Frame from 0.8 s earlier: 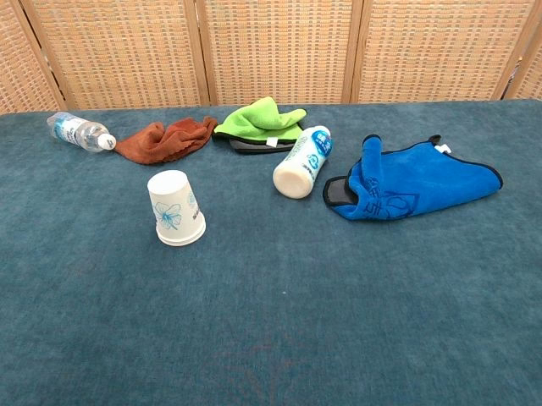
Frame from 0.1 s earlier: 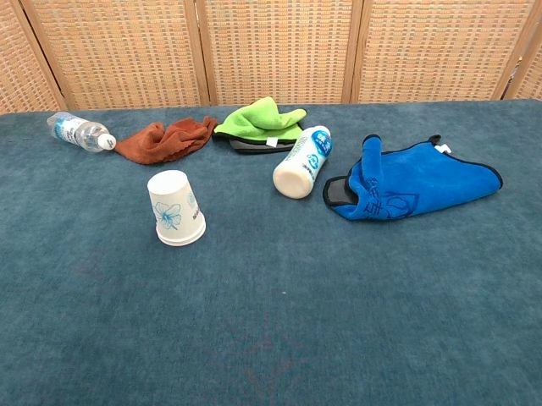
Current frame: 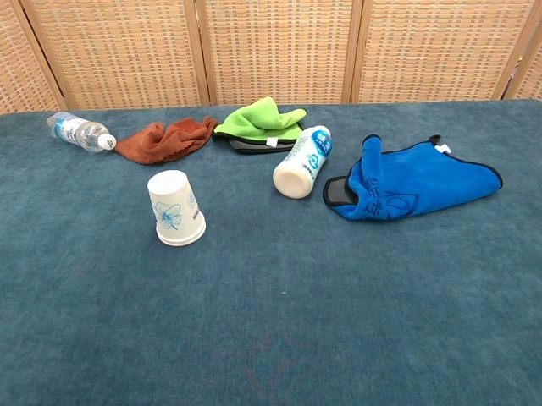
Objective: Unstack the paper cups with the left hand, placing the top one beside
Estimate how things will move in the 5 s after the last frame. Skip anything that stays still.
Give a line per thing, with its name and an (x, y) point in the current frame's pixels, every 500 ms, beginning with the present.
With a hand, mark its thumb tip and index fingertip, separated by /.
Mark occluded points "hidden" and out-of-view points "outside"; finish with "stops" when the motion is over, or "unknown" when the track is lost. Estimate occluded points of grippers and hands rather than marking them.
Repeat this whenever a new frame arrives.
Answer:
paper cup with blue flower: (176, 206) (176, 206) (176, 206) (176, 206) (176, 206) (176, 206) (176, 206) (177, 206) (178, 199) (172, 183) (153, 189)
paper cup with green leaves: (177, 210) (177, 210) (177, 210) (177, 210) (177, 210) (177, 210) (177, 210) (178, 209) (179, 202) (174, 190) (162, 213)
left robot hand: outside outside outside (53, 146)/(87, 97) (147, 170)/(169, 136) (162, 183)/(179, 151) (163, 192)/(180, 161) (164, 198)/(180, 169) (167, 193)/(179, 163) (158, 176)/(171, 147) (139, 179)/(154, 151)

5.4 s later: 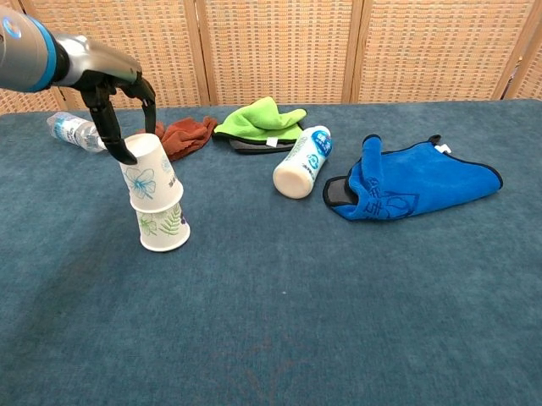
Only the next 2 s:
paper cup with blue flower: (150, 173) (103, 149) (71, 168) (77, 215) (82, 223)
left robot hand: (135, 162)/(150, 134) (82, 135)/(102, 108) (48, 154)/(69, 127) (56, 202)/(83, 162) (60, 207)/(100, 146)

